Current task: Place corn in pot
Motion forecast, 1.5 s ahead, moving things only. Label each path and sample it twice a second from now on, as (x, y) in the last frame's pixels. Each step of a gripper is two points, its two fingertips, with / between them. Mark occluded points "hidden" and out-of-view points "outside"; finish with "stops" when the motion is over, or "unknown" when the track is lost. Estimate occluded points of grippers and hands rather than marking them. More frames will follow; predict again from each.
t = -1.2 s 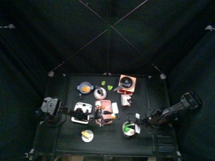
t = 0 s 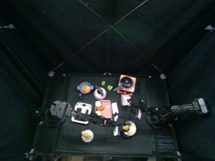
left gripper: (127, 131)/(128, 125) (129, 130)/(130, 124) (130, 130)/(131, 122) (130, 130)/(131, 121)

